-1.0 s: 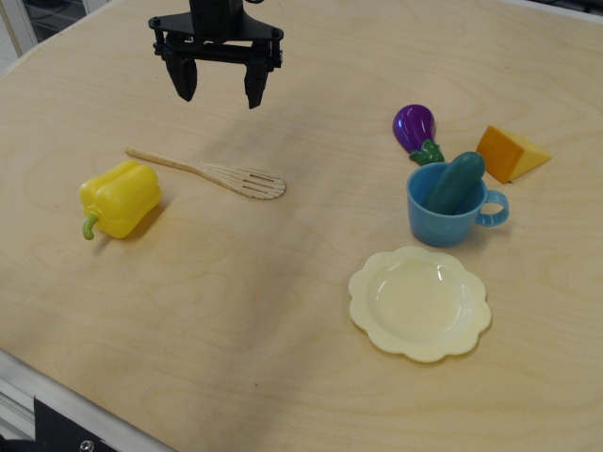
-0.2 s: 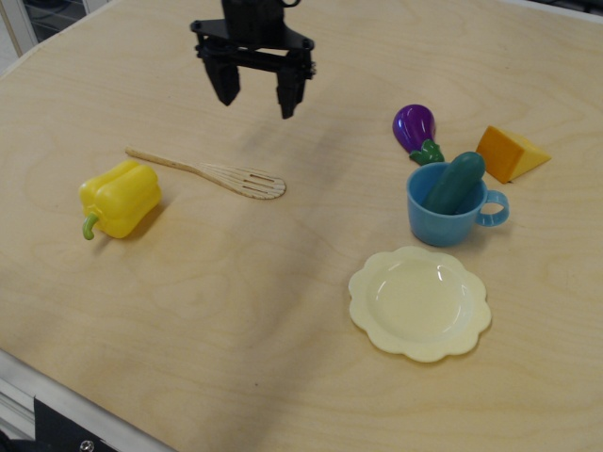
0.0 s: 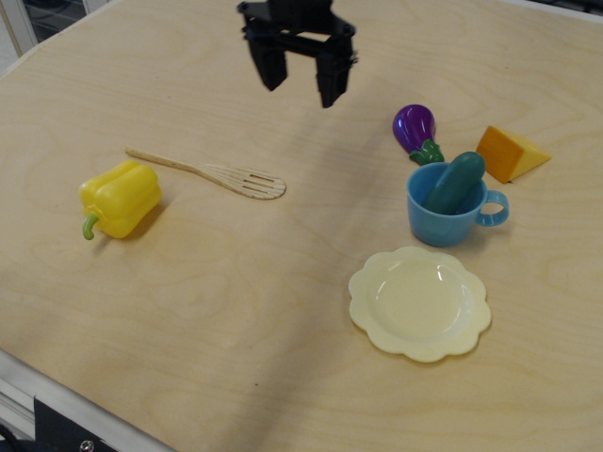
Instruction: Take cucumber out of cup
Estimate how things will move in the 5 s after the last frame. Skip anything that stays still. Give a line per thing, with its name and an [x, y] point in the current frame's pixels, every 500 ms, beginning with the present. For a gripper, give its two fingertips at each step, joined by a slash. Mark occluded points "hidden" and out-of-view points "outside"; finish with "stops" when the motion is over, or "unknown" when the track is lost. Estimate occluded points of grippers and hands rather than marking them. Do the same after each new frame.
green cucumber: [451, 189] [451, 189] [451, 189] [451, 189] [451, 189] [448, 188] [447, 186] [432, 148] [417, 110] [318, 140] [330, 158]
black robot gripper: [271, 90]/[326, 106] [368, 107]/[415, 135] [408, 127]/[452, 161] [445, 142]/[488, 183] [437, 151]/[480, 191] [439, 162]/[465, 186] [438, 164]/[460, 185] [423, 122]/[447, 143] [407, 80]/[433, 101] [303, 113]/[331, 130] [314, 135]/[341, 148]

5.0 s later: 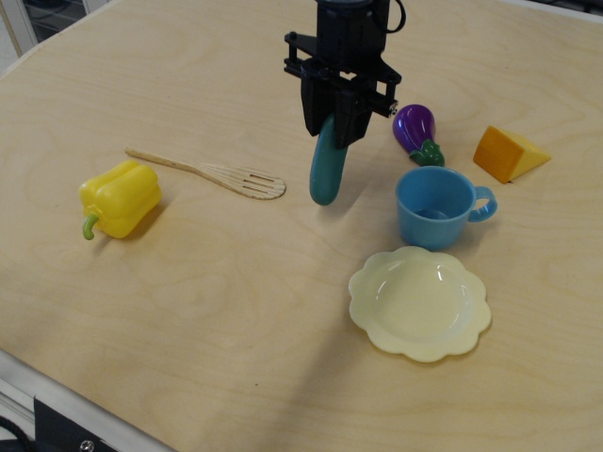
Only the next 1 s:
green cucumber: [330, 158] [327, 174] [323, 175]
black robot gripper: [314, 135]/[341, 148] [314, 153]/[344, 165] [313, 158]/[347, 173]

